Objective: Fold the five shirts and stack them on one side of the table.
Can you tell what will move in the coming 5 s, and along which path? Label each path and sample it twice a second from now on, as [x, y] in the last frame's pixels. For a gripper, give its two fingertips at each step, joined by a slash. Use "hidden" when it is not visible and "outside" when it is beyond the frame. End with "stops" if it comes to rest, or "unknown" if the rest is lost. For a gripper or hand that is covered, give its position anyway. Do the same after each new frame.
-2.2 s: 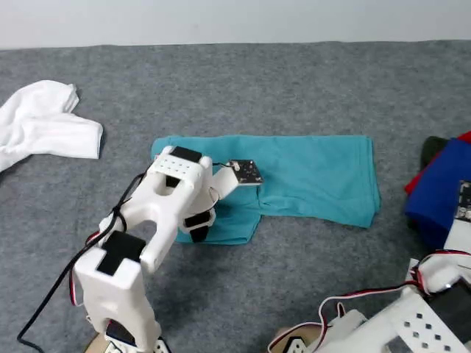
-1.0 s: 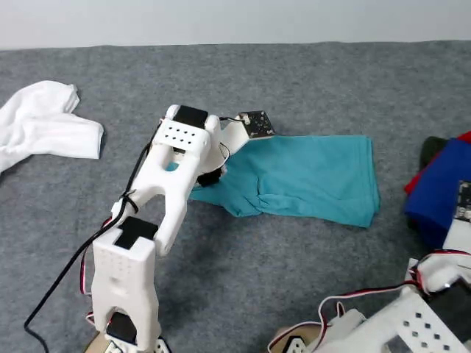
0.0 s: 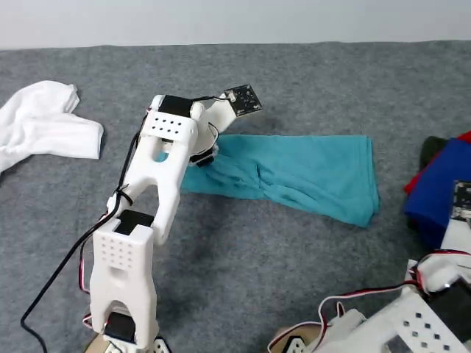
left gripper: [198, 156]/[205, 164] [205, 172]/[210, 180] [212, 189]/[214, 196] [218, 194]/[219, 201] [222, 183]/[224, 190] [224, 177]/[227, 185] [220, 192]/[223, 200] [208, 191]/[212, 198] [138, 168]/[147, 171] [22, 191]/[32, 190] [7, 232]/[17, 230]
right gripper: [429, 264]/[438, 267] [428, 264]/[437, 267] [427, 265]/[436, 268] [426, 265]/[435, 268] [426, 265]/[435, 268] [426, 265]/[435, 268] [426, 265]/[435, 268] [425, 264]/[434, 267] [421, 260]/[430, 263] [382, 215]/[393, 216] [375, 187]/[394, 188]

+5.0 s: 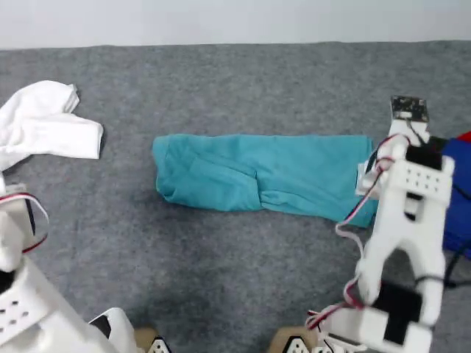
left gripper: [7, 232]/[17, 230] [15, 242]/[24, 240] [15, 242]/[25, 239] [17, 240]/[26, 238] [18, 239]/[28, 237] [19, 239]/[29, 237] stops
right gripper: [375, 187]/[394, 188] [365, 186]/[388, 187] [363, 185]/[381, 186] [365, 184]/[378, 185] [366, 183]/[375, 184] [364, 177]/[372, 178] [363, 175]/[370, 176] [369, 163]/[376, 164] [366, 165]/[374, 166] [363, 168]/[377, 168] [367, 157]/[384, 158]

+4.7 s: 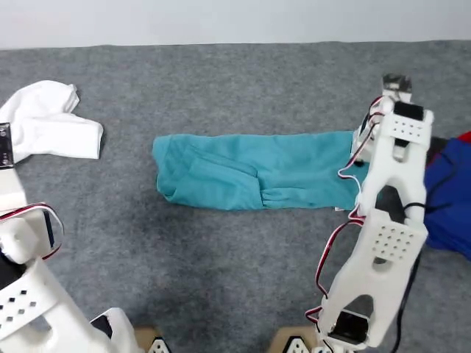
right gripper: [364, 165]/[380, 165] [369, 152]/[386, 153] [353, 152]/[369, 152] [345, 140]/[361, 140] [355, 137]/[371, 137] [355, 150]/[370, 150] [354, 163]/[369, 164] [365, 165]/[378, 166] [362, 168]/[377, 170] [356, 175]/[368, 176] [339, 165]/[346, 166]

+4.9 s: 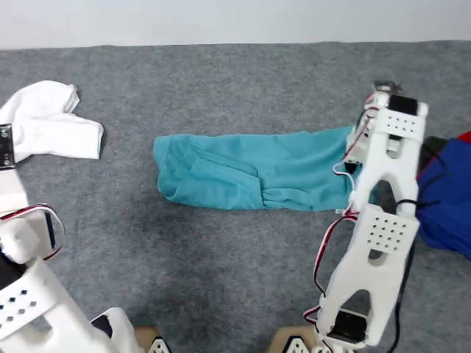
teal shirt: [266, 170] [238, 171] [221, 169] [212, 168] stops
left gripper: [24, 239]/[33, 237] [24, 239]/[33, 237] [37, 253]/[47, 251] [51, 269]/[60, 267] [62, 282]/[71, 280] [62, 282]/[71, 281] [62, 282]/[71, 281] [62, 282]/[71, 281] [61, 283]/[70, 281] [60, 283]/[69, 282] [54, 285]/[63, 283]
right gripper: [350, 171]/[358, 171] [293, 145]/[300, 144] [215, 162]/[222, 159] [179, 167]/[186, 163] [177, 164]/[184, 160] [190, 173]/[199, 168] [162, 188]/[170, 182] [170, 190]/[178, 184] [180, 192]/[189, 186] [218, 164]/[229, 160] [244, 163]/[259, 160]

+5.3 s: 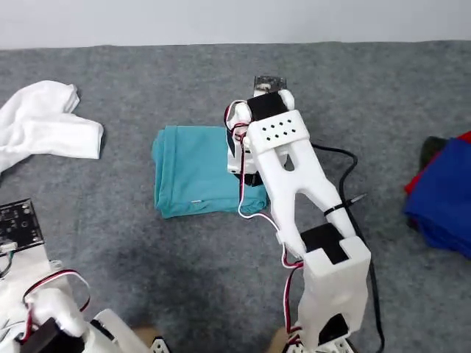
teal shirt: [210, 171] [210, 171] [210, 171] [212, 171] [230, 174] [252, 174] [265, 166] [273, 162] [273, 162] stops
right gripper: [247, 185]/[267, 184] [244, 186]/[266, 185] [242, 190]/[261, 189] [246, 196]/[257, 195] [272, 195]/[279, 194] [303, 184]/[310, 183] [321, 166]/[329, 163] [326, 153]/[334, 149] [302, 152]/[312, 148] [255, 170]/[265, 165] [239, 179]/[248, 175]

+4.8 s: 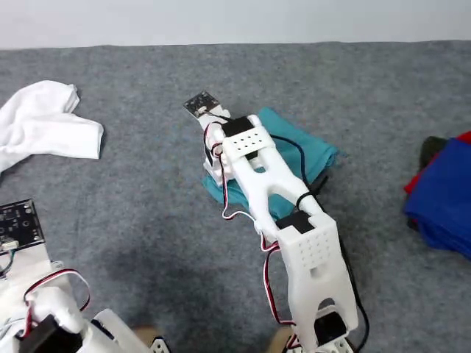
teal shirt: [270, 165] [270, 165] [270, 165] [270, 165] [270, 165] [270, 165] [269, 164] [267, 163] [272, 161] [310, 159] [340, 157]
right gripper: [227, 181]/[236, 176] [256, 175]/[267, 173] [284, 169]/[297, 171] [306, 173]/[322, 177] [308, 182]/[328, 191] [298, 181]/[319, 193] [292, 177]/[310, 187] [291, 174]/[303, 180] [297, 168]/[305, 172] [334, 153]/[342, 156] [363, 140]/[371, 144]

